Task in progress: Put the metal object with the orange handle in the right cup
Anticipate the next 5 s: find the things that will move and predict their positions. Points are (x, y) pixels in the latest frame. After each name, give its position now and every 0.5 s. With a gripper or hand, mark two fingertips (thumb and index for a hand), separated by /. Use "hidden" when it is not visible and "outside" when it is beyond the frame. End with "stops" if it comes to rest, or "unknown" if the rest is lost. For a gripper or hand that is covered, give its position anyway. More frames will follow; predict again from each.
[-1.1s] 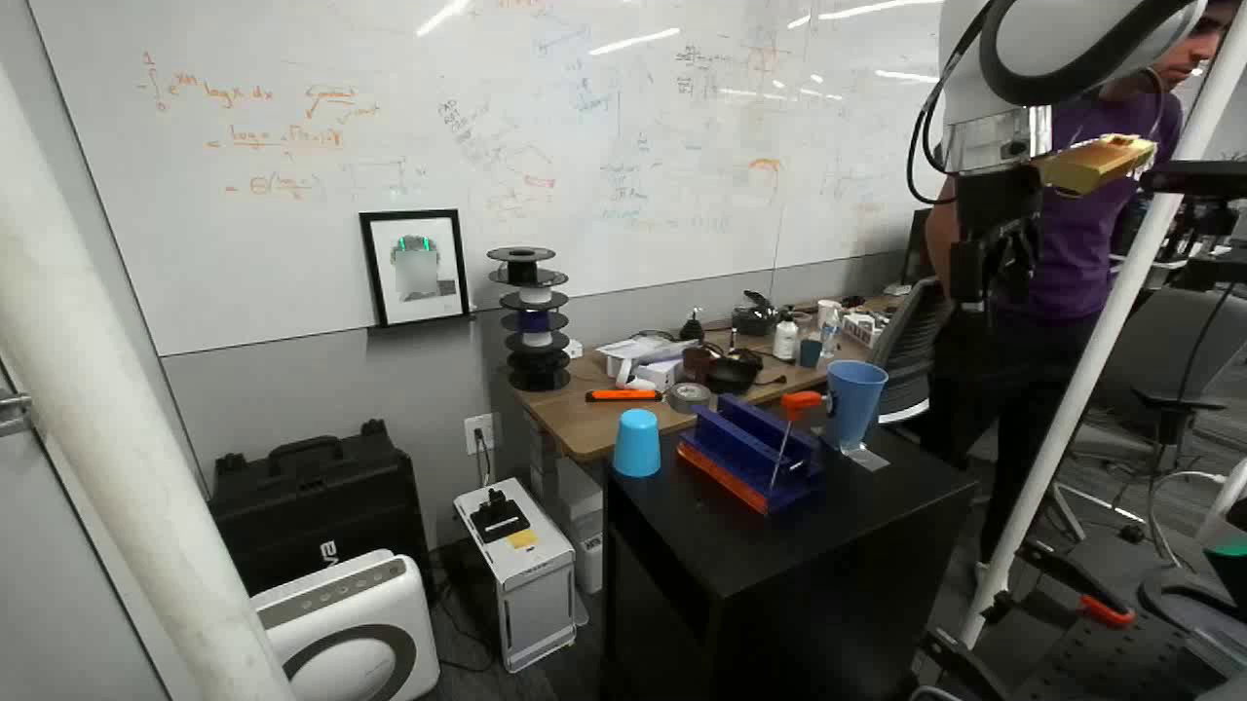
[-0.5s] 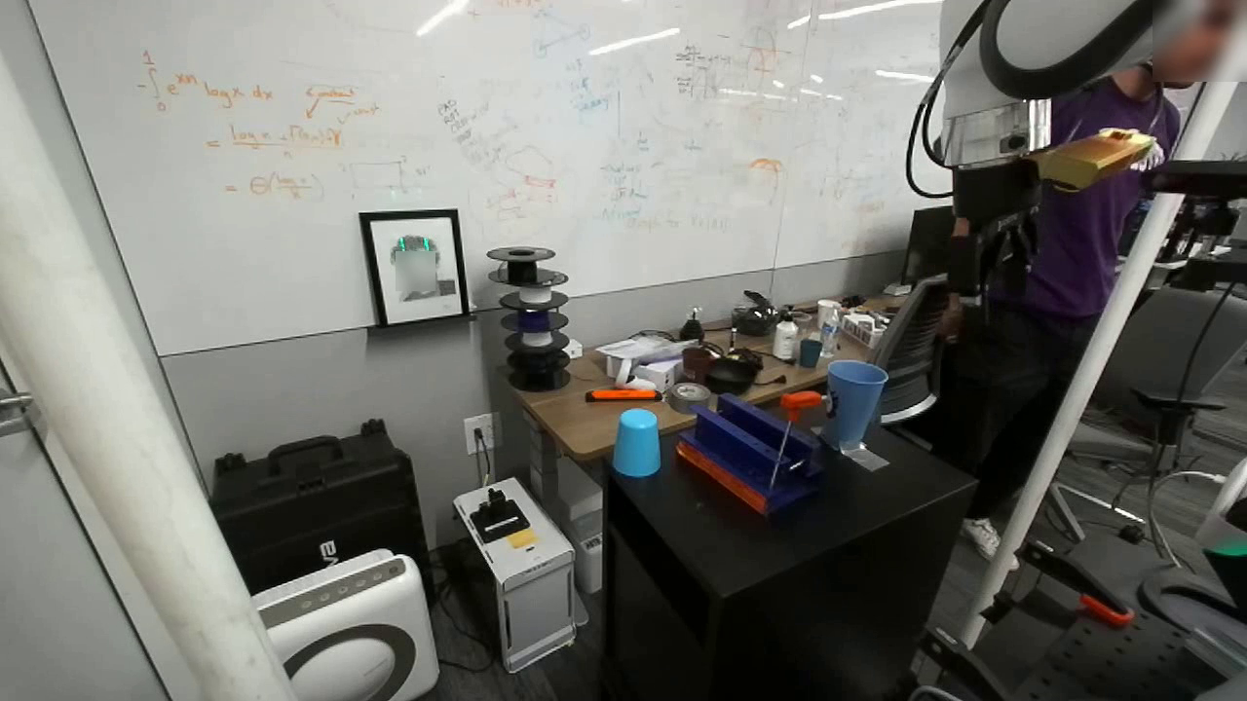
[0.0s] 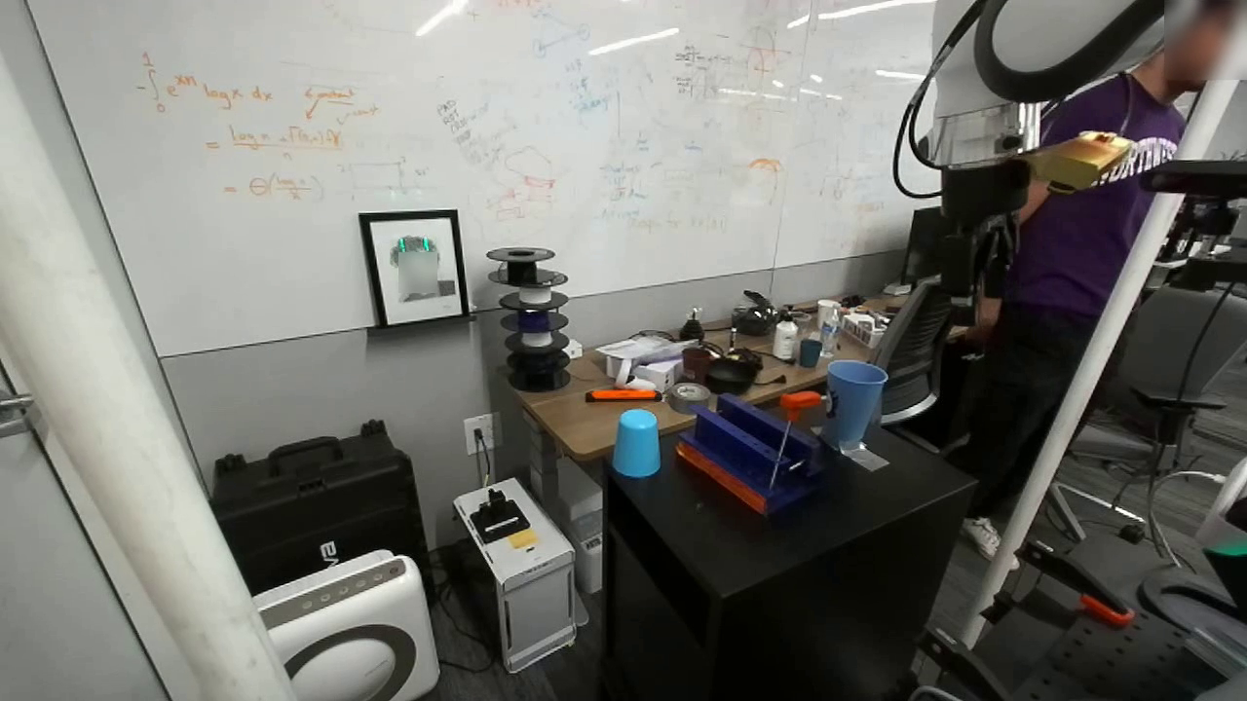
human hand: (976, 343)/(964, 350) (965, 337)/(954, 345) (943, 342)/(934, 350) (921, 341)/(911, 349) (920, 341)/(910, 348) (938, 340)/(928, 347) (957, 339)/(945, 347) (955, 339)/(944, 347) (950, 339)/(940, 347) (946, 339)/(936, 347) (972, 347)/(958, 356)
gripper: (994, 297)/(967, 324) (885, 296)/(879, 326) (806, 326)/(817, 357) (757, 367)/(787, 398) (770, 406)/(831, 430) (794, 408)/(861, 427) (770, 398)/(832, 421) (759, 375)/(816, 399) (771, 394)/(829, 418) (806, 413)/(831, 423) (813, 405)/(825, 411)

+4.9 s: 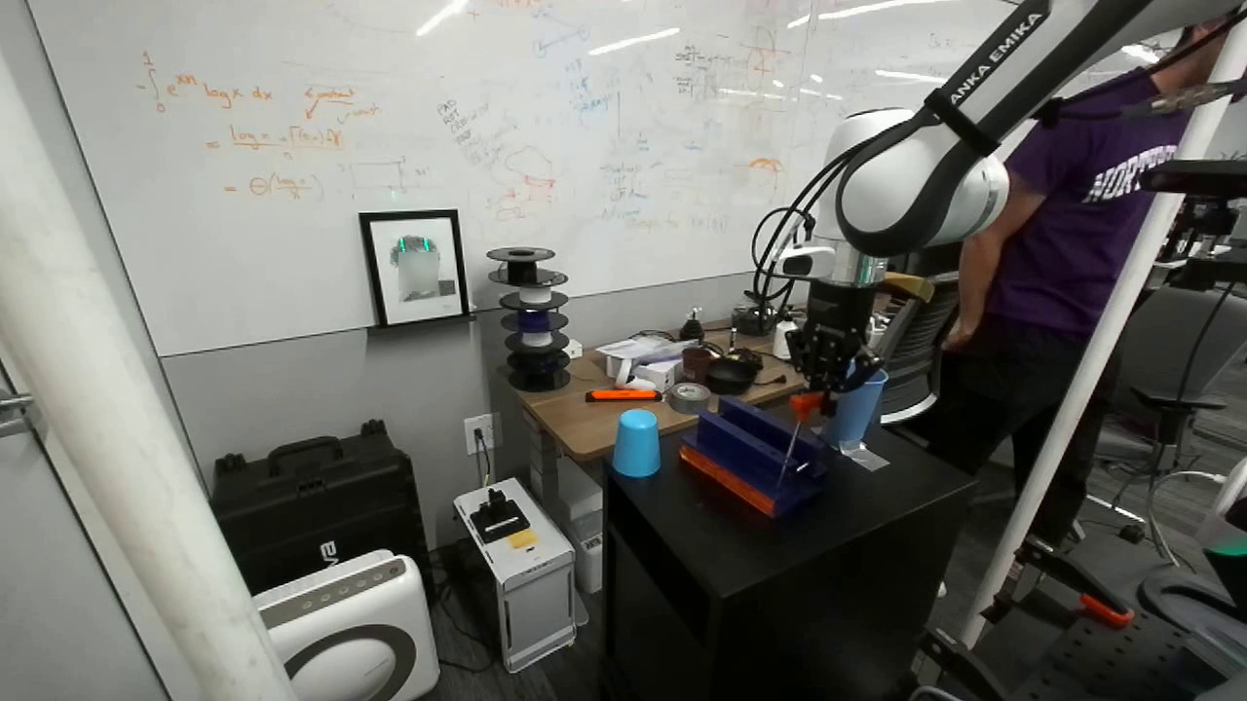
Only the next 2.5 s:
metal hex key with orange handle: (801, 426) (788, 373) (823, 331) (860, 294) (878, 317) (875, 355)
blue and orange tool rack: (754, 458) (736, 443) stops
human hand: (959, 345)/(945, 352) (1061, 365)/(1046, 376) outside outside outside outside
gripper: (814, 408)/(826, 413) (806, 356)/(817, 362) (825, 294)/(836, 301) (884, 277)/(893, 283) (905, 301)/(912, 307) (905, 319)/(911, 325)

